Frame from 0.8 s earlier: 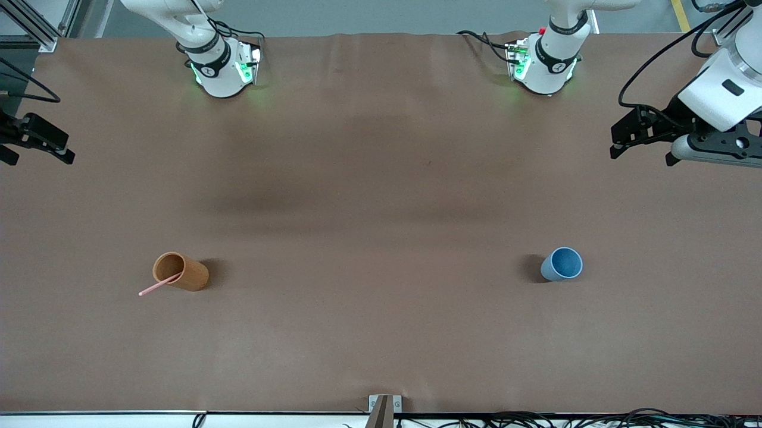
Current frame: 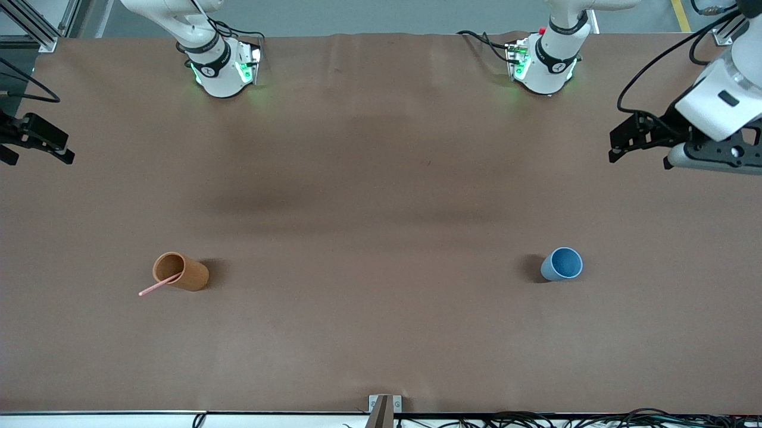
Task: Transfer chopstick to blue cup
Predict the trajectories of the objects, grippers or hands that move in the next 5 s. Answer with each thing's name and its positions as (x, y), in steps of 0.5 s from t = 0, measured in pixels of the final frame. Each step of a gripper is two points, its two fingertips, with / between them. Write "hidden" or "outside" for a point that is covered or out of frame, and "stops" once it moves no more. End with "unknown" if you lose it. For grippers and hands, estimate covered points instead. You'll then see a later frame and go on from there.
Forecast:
pink chopstick: (163, 283) (163, 283) (163, 283) (163, 283) (163, 282) (159, 275) (141, 249) (123, 223) (125, 205) (182, 211) (240, 218)
blue cup: (562, 264) (562, 264) (562, 264) (562, 264) (556, 263) (536, 259) (487, 247) (438, 235) (403, 226) stops
robot's left gripper: (612, 159)/(662, 165) (598, 214)/(640, 217) (576, 255)/(612, 256) (565, 260)/(593, 261) (572, 263)/(576, 263) (546, 257)/(548, 257) (450, 221)/(452, 221) (413, 215)/(414, 215) (413, 220)/(415, 219) (411, 222)/(418, 220) (415, 231)/(446, 221)
robot's right gripper: (19, 160)/(71, 160) (47, 203)/(94, 203) (103, 273)/(139, 273) (127, 291)/(151, 293) (137, 291)/(147, 293) (137, 295)/(144, 297) (135, 297)/(138, 298) (85, 263)/(90, 264) (59, 197)/(63, 197) (81, 208)/(86, 208) (195, 215)/(200, 214)

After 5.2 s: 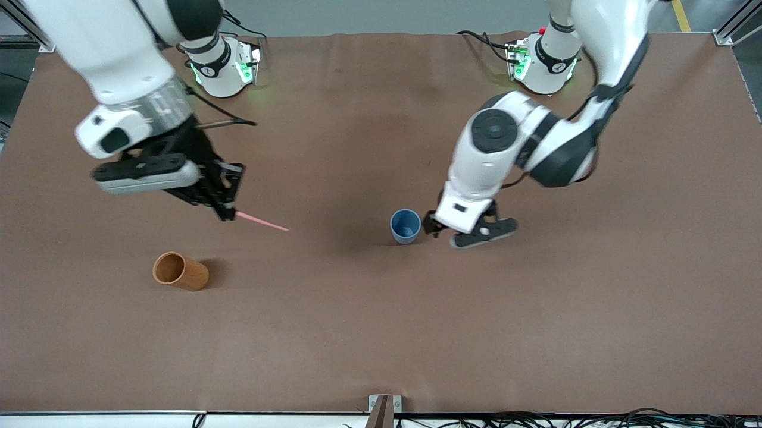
pink chopstick: (258, 220) (345, 216) (401, 213) (406, 215) (403, 218) (392, 230) stops
robot's left gripper: (435, 233)/(471, 222) (529, 230)/(571, 228) (605, 187)/(655, 191) (620, 140)/(674, 147) (619, 143)/(672, 151) stops
robot's right gripper: (229, 218)/(233, 218) (349, 206)/(353, 205) (389, 206)/(393, 205) (400, 207)/(404, 206) (398, 210)/(402, 209) (385, 215)/(405, 212) (310, 221)/(357, 222) (192, 164)/(239, 179) (84, 149)/(131, 161) (19, 134)/(66, 142) outside/(49, 153)

